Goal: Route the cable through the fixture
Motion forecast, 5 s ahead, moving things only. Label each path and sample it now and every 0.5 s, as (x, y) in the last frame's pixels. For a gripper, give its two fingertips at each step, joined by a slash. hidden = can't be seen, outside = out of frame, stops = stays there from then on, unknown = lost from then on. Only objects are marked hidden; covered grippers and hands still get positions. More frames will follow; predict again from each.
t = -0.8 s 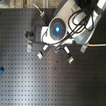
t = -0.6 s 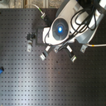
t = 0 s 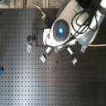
white cable with colored tape: (63, 40) (64, 41) (64, 41) (63, 41) (61, 43) (61, 44) (60, 43) (61, 41) (62, 40) (63, 40) (64, 39)
robot's right gripper: (58, 43)/(59, 43) (61, 44)/(62, 44) (62, 45)/(63, 44) (61, 44)/(61, 44) (57, 46)/(58, 45) (56, 46)/(57, 46) (56, 45)/(56, 45) (57, 41)/(58, 41) (58, 42)/(59, 42) (59, 43)/(60, 43) (60, 41)/(61, 41)

